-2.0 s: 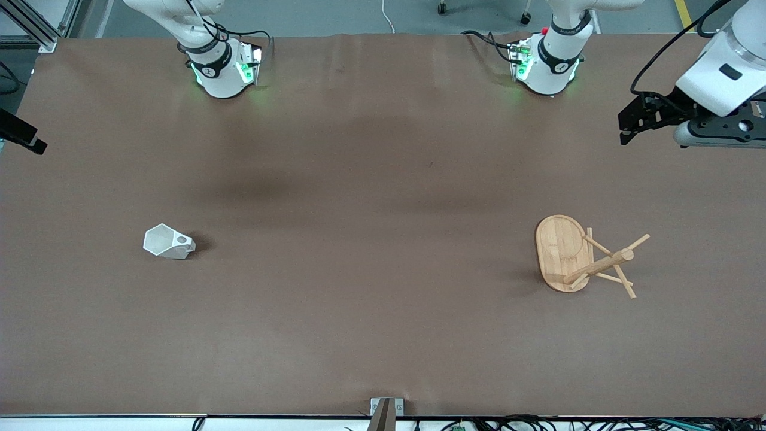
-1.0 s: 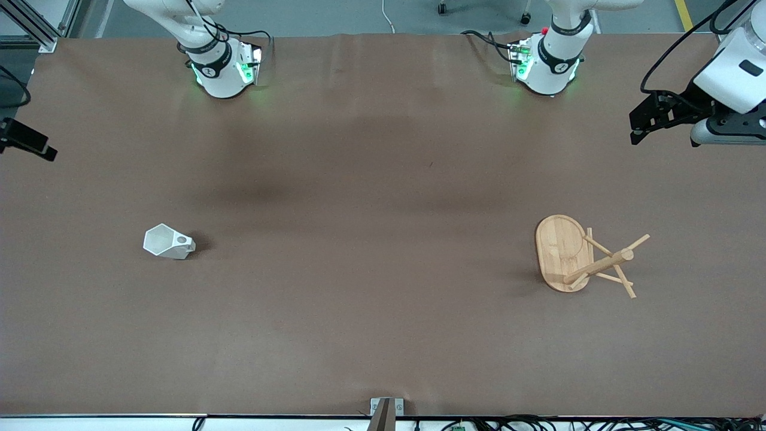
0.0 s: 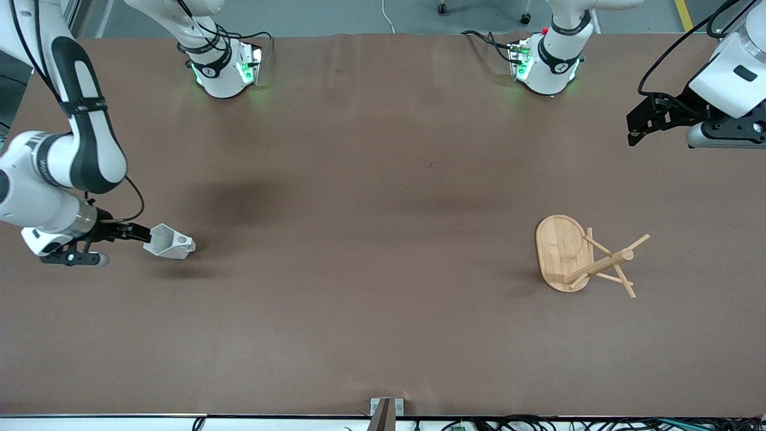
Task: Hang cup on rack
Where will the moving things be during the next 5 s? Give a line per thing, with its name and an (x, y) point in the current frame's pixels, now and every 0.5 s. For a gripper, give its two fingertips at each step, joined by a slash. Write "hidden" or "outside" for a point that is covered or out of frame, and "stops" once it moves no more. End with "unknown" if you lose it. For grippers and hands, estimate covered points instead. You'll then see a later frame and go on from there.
white faceted cup: (169, 242) (169, 242) (169, 242) (168, 242) (157, 238) (213, 221) (290, 198) (344, 172) (354, 152) (359, 146) (363, 145)
robot's left gripper: (632, 142)/(687, 144) (631, 142)/(686, 144) (629, 141)/(684, 144) (630, 141)/(685, 143) (631, 141)/(686, 143) (602, 133)/(655, 141) (506, 99)/(548, 130) (447, 88)/(468, 129) (422, 90)/(431, 133) (407, 97)/(413, 140) (389, 97)/(397, 139)
robot's right gripper: (113, 238)/(147, 239) (132, 240)/(163, 241) (143, 241)/(163, 241) (152, 243)/(154, 243) (132, 239)/(134, 239) (202, 221)/(204, 221) (293, 200)/(294, 200) (338, 174)/(339, 173) (349, 153)/(350, 153) (354, 149)/(354, 148) (358, 146)/(358, 145)

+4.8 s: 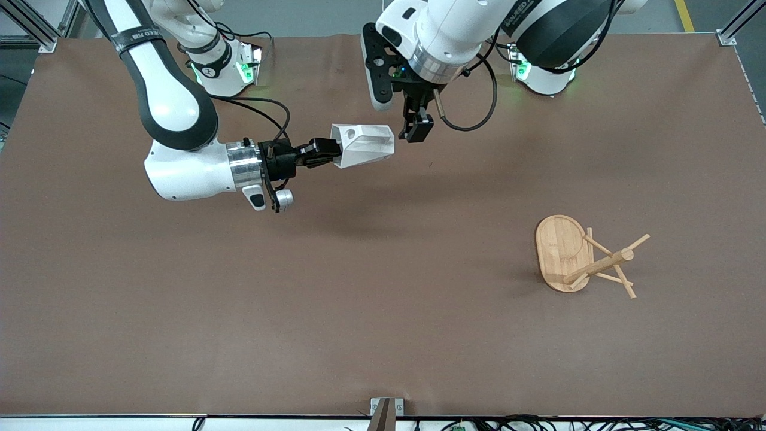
white faceted cup: (363, 145) (364, 145) (364, 145) (364, 145) (364, 145) (363, 144) (369, 145) (399, 158) (455, 192) (505, 209) (520, 213)
robot's left gripper: (395, 93)/(403, 136) (384, 108)/(392, 147) (376, 112)/(384, 150) (372, 116)/(380, 155) (368, 120)/(375, 160) (369, 126)/(375, 158) (376, 130)/(383, 163) (406, 132)/(418, 165) (458, 165)/(480, 195) (499, 182)/(531, 201) (507, 185)/(541, 193)
robot's right gripper: (356, 147)/(357, 146) (358, 146)/(358, 145) (357, 147)/(358, 146) (358, 146)/(358, 146) (357, 146)/(358, 146) (357, 145)/(358, 144) (357, 144)/(361, 139) (347, 149)/(354, 137) (235, 182)/(243, 181) (119, 206)/(150, 208) (21, 177)/(66, 180)

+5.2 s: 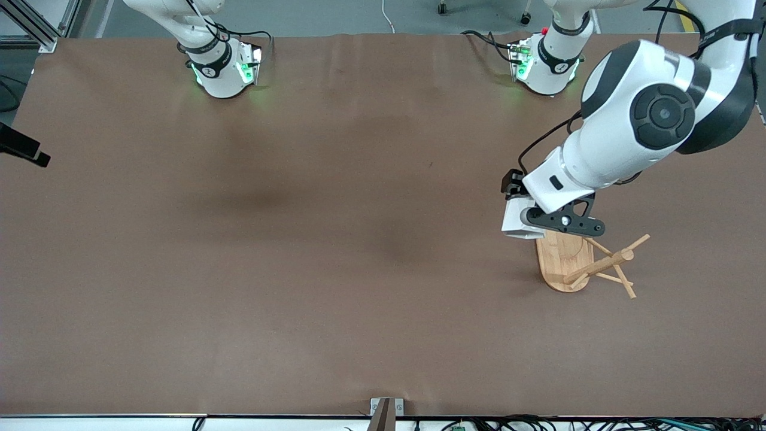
white faceted cup: (523, 215) (525, 214) (538, 220) (546, 227) (548, 229) (554, 233) (561, 235) (569, 238) (572, 242) (580, 243) (588, 268)
robot's left gripper: (510, 196)/(543, 203) (515, 196)/(546, 204) (530, 201)/(559, 211) (538, 207)/(567, 219) (539, 209)/(567, 221) (549, 213)/(576, 225) (555, 215)/(582, 228) (562, 217)/(589, 229) (565, 221)/(591, 234) (572, 223)/(599, 235) (577, 224)/(613, 241)

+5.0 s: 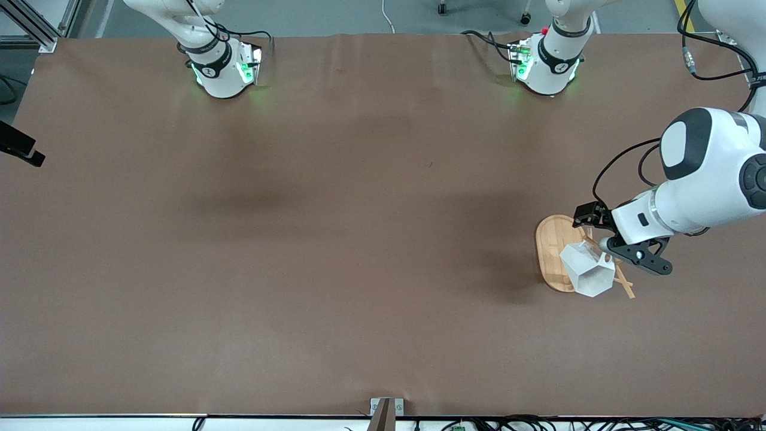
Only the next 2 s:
robot's left gripper: (577, 224)/(613, 241) (582, 229)/(621, 246) (618, 200)/(665, 214) (656, 184)/(710, 199) (640, 140)/(696, 151)

